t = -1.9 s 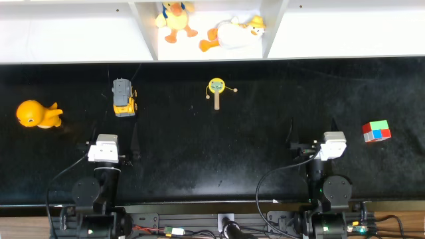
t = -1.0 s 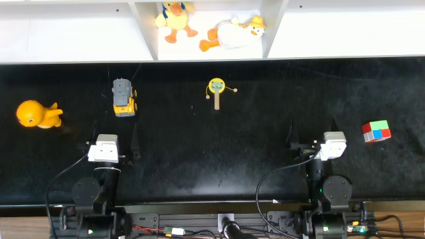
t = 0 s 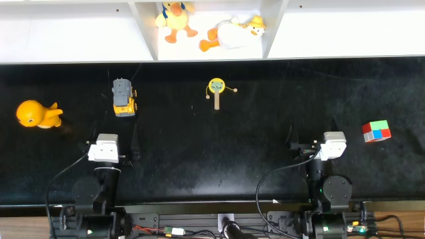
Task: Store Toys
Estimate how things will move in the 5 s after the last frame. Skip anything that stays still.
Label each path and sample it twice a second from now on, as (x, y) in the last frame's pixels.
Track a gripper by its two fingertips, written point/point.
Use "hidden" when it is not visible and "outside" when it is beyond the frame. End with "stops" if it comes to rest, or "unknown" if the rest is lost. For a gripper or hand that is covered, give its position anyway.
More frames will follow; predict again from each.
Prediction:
orange dinosaur toy: (39, 114) (39, 114) (39, 114) (39, 114) (39, 114) (39, 114) (38, 113) (35, 105) (44, 91) (41, 59) (35, 41)
robot's left gripper: (98, 122)/(135, 125) (90, 118)/(127, 121) (59, 121)/(94, 124) (13, 137)/(52, 133) (14, 126)/(49, 124) (11, 119)/(47, 117) (29, 115)/(35, 115) (23, 110)/(27, 109) (33, 94)/(37, 93) (32, 54)/(36, 53) (26, 41)/(30, 40)

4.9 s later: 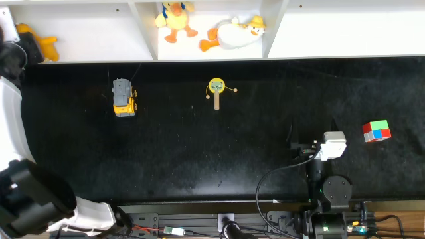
orange dinosaur toy: (35, 42) (32, 33) (34, 31) (36, 33) (38, 38) (38, 42) (35, 40) (35, 36) (37, 35) (37, 35) (37, 40)
robot's left gripper: (26, 42)/(30, 41) (21, 35)/(24, 34) (27, 32)/(30, 31) (28, 33)/(32, 32) (30, 38)/(34, 37) (28, 41)/(32, 40) (23, 38)/(27, 36) (24, 36)/(28, 35) (29, 34)/(32, 33) (29, 34)/(32, 33) (28, 43)/(32, 42)

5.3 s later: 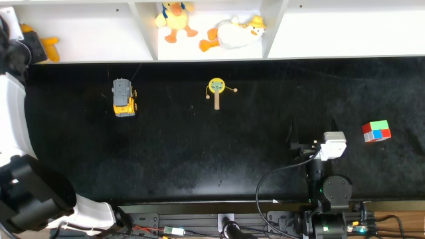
robot's left gripper: (27, 42)/(31, 41) (28, 40)/(31, 39) (29, 38)/(32, 37) (31, 33)/(34, 32) (27, 35)/(40, 31) (18, 39)/(52, 29) (18, 40)/(53, 30) (17, 50)/(53, 39) (13, 67)/(51, 55) (52, 104)/(86, 92) (105, 101)/(136, 95)

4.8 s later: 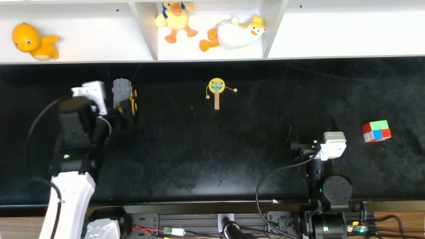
grey and yellow toy truck: (124, 98) (124, 98) (124, 98) (122, 99) (118, 100) (112, 80) (110, 51) (114, 40) stops
robot's left gripper: (97, 107)/(129, 101) (109, 100)/(139, 94) (112, 103)/(137, 98) (114, 97)/(128, 95) (109, 104)/(124, 102) (98, 83)/(115, 80) (99, 47)/(116, 44) (106, 41)/(122, 38) (101, 54)/(133, 50) (79, 99)/(117, 94) (87, 117)/(125, 116)

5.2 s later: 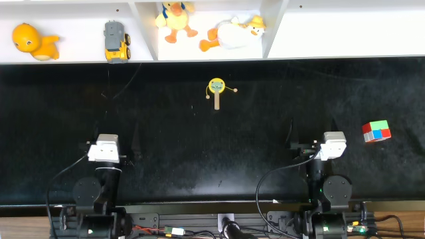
yellow rattle drum: (217, 91) (217, 91) (217, 91) (217, 91) (217, 91) (217, 91) (217, 91) (217, 91) (218, 93) (236, 99) (294, 93)
robot's right gripper: (295, 119)/(332, 118) (295, 119)/(333, 118) (295, 119)/(333, 118) (293, 120)/(328, 122) (248, 119)/(283, 119) (215, 98)/(248, 96) (205, 103)/(236, 102) (207, 103)/(237, 103) (217, 103)/(223, 103) (242, 115)/(245, 115) (298, 110)/(301, 110)

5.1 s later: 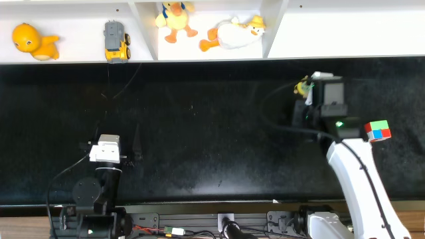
yellow rattle drum: (306, 92) (301, 47) (295, 36) (291, 30) stops
robot's right gripper: (305, 107)/(308, 107) (304, 61)/(307, 61) (295, 44)/(298, 44) (281, 51)/(312, 44) (307, 100)/(343, 96) (307, 105)/(343, 100) (352, 122)/(389, 119) (371, 143)/(405, 137) (365, 141)/(396, 134) (369, 135)/(386, 132) (366, 131)/(380, 128)

